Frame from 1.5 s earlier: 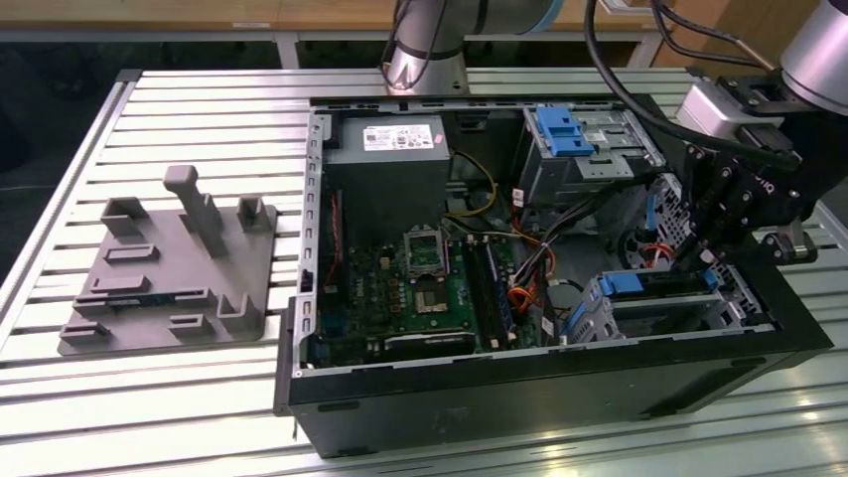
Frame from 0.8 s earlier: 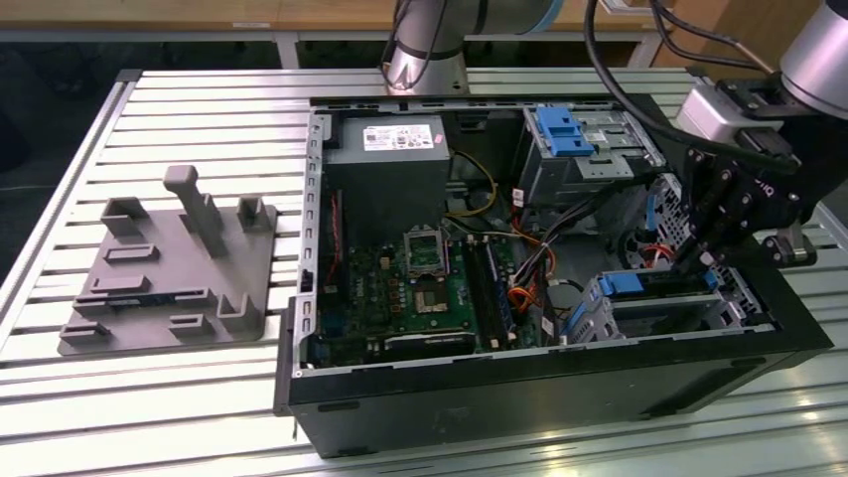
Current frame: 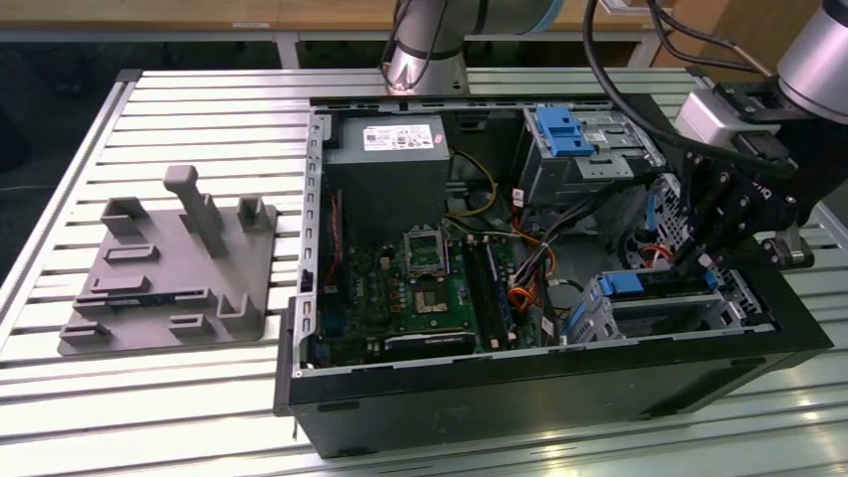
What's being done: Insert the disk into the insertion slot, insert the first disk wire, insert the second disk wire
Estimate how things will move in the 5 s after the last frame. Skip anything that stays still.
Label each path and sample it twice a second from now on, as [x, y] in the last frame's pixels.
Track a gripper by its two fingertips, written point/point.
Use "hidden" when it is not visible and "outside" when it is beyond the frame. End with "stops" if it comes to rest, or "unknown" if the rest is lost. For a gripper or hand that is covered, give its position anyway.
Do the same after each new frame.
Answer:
gripper: [682, 267]/[686, 273] [681, 268]/[685, 274] [680, 269]/[684, 275] [679, 272]/[682, 277] [677, 263]/[688, 280] [687, 247]/[703, 270] [707, 223]/[725, 247] [707, 222]/[725, 245] [707, 222]/[725, 245] [706, 220]/[723, 243] [700, 212]/[718, 233]

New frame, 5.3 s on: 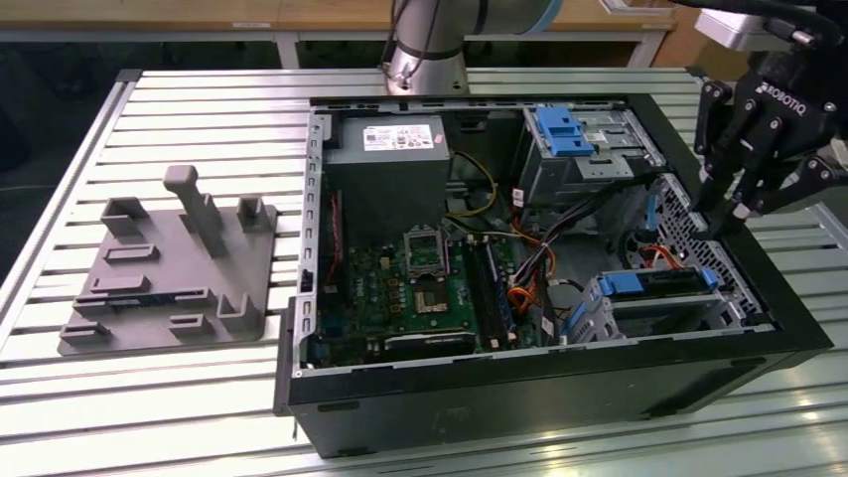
gripper: [700, 212]/[719, 233] [693, 202]/[711, 221] [680, 185]/[697, 202] [671, 178]/[687, 194] [669, 186]/[687, 200] [654, 190]/[672, 203] [649, 195]/[667, 208] [646, 202]/[664, 215] [644, 201]/[661, 214] [637, 188]/[654, 200] [639, 191]/[656, 202]

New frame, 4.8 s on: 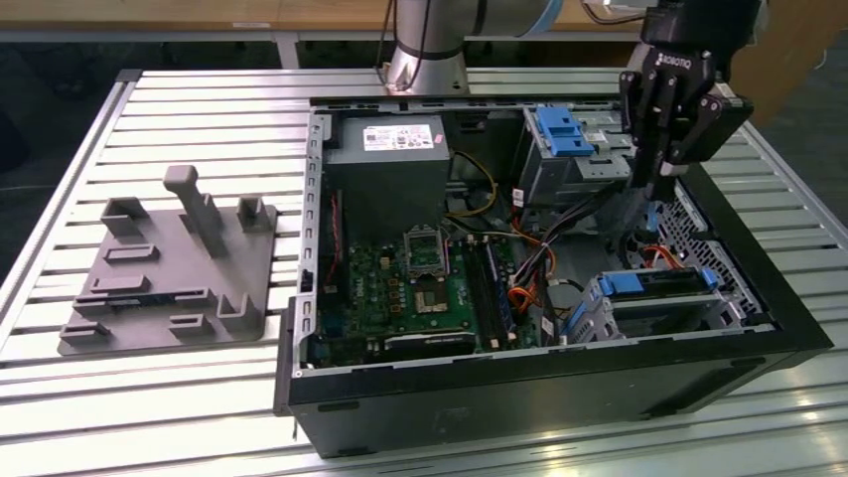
gripper: [638, 189]/[654, 200] [640, 195]/[657, 206] [638, 201]/[655, 213] [641, 212]/[658, 223] [641, 218]/[658, 230] [640, 223]/[657, 235] [638, 227]/[655, 239] stops

